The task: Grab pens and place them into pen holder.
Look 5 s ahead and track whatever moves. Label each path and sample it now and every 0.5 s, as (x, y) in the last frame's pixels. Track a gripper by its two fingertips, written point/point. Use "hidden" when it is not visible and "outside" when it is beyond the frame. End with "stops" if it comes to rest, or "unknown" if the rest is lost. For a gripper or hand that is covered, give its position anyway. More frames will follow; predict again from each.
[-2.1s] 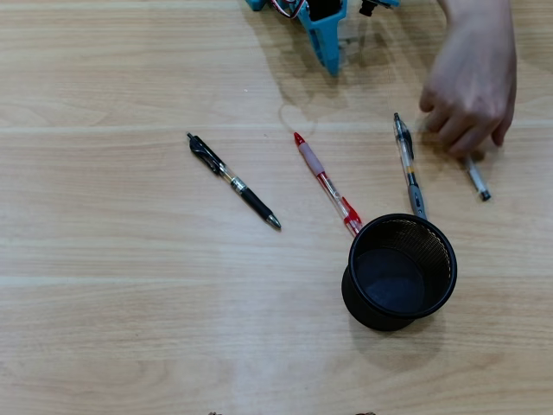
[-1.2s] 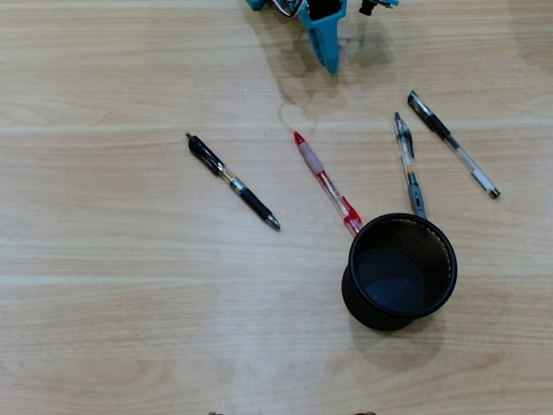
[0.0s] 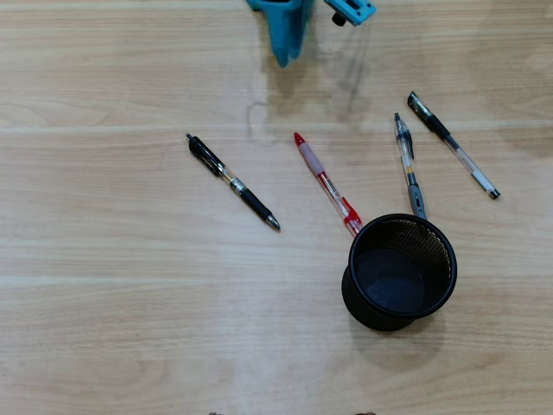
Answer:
black retractable pen: (234, 182) (234, 182) (234, 180) (250, 171) (328, 170) (377, 235) (416, 287) (417, 281) (417, 276) stops
red pen: (330, 188) (330, 188) (330, 188) (330, 188) (330, 188) (330, 188) (330, 188) (330, 188) (330, 188) (316, 197) (288, 179)
gripper: (282, 65)/(288, 61) (236, 136)/(259, 121) (245, 170)/(268, 147) (229, 171)/(233, 168) (358, 176)/(366, 175) (425, 249)/(432, 246) (415, 254)/(433, 247) (310, 106)/(322, 98) (321, 165)/(330, 154) (319, 196)/(327, 185) (283, 182)/(286, 178)

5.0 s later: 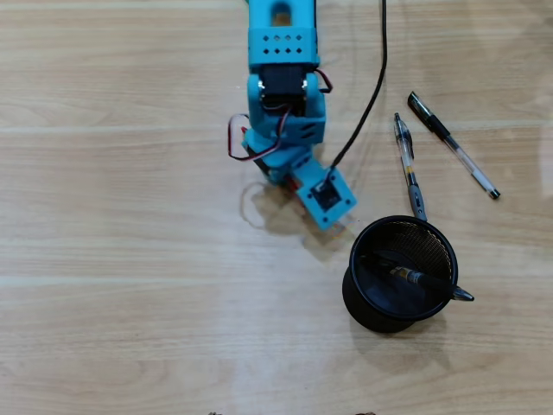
red pen: (288, 179) (335, 184) (421, 267) (411, 292) stops
clear pen with gray grip: (410, 172) (410, 172) (410, 172) (410, 172) (410, 172) (410, 172) (411, 162) (427, 136) (466, 208) (402, 280) (399, 286)
gripper: (283, 182)/(286, 178) (358, 177)/(363, 177) (415, 280)/(421, 278) (387, 249)/(401, 243) (384, 65)/(388, 56) (418, 155)/(427, 143) (404, 184)/(416, 174) (425, 122)/(431, 119) (442, 245)/(449, 242) (404, 270)/(418, 267) (466, 171)/(472, 165)

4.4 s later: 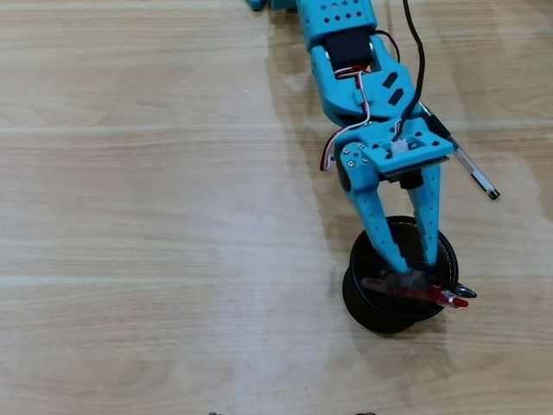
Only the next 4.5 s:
clear pen with gray grip: (403, 279) (399, 285) (396, 290) stops
clear pen with black cap: (454, 145) (452, 146) (451, 147) (463, 151) (525, 169) (473, 237) (436, 270) (422, 278) stops
gripper: (409, 269)/(422, 266) (455, 220)/(465, 216) (426, 110)/(436, 94) (445, 145)/(455, 133) (535, 178)/(539, 175) (453, 250)/(460, 247) (423, 279)/(434, 277) (401, 233)/(410, 230) (285, 4)/(289, 1) (275, 57)/(279, 54)

